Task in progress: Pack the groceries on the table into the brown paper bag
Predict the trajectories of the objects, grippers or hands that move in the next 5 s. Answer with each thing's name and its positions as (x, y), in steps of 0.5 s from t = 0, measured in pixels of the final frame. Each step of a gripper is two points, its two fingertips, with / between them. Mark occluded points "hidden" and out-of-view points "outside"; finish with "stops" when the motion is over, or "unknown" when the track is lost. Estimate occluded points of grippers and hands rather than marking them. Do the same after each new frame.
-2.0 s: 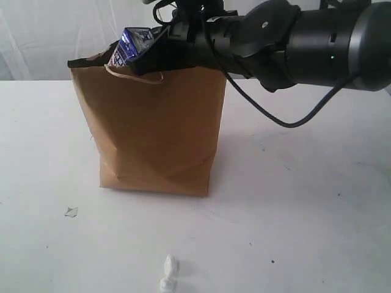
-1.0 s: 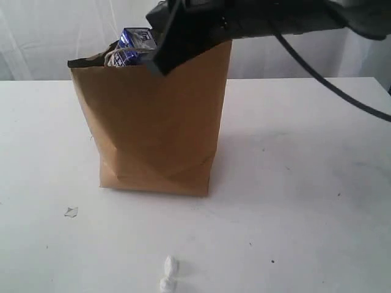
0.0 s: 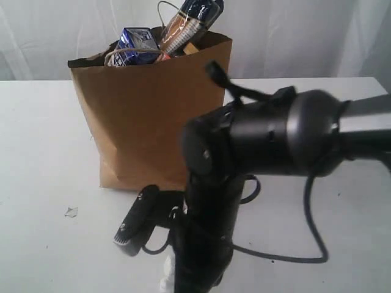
small white lump: (171, 266) hidden (171, 266) hidden (147, 253) hidden hidden hidden hidden hidden hidden
small white lump: (167, 286) (167, 286) (167, 286) (165, 287) (156, 291) stops
robot's right gripper: (199, 291)/(199, 290) (160, 267)/(168, 252) (155, 273)/(174, 257) (163, 274)/(172, 266) (144, 254)/(148, 251) (53, 9)/(59, 8) outside (172, 34)/(175, 33) (164, 39)/(180, 32) (187, 51)/(187, 51) (223, 230)/(223, 230)

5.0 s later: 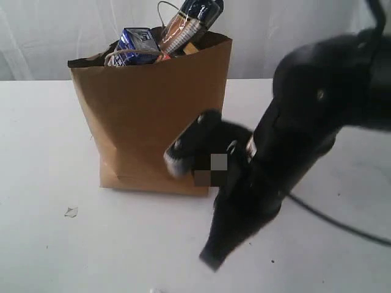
small white lump: (156, 291) (156, 291) hidden hidden hidden (12, 56) hidden hidden hidden hidden hidden
robot's right gripper: (223, 230)/(223, 230) outside outside/(154, 281) outside/(156, 292) (141, 288)/(142, 284) (52, 144)/(54, 141) outside (160, 30)/(165, 28) (192, 9)/(209, 6) outside outside

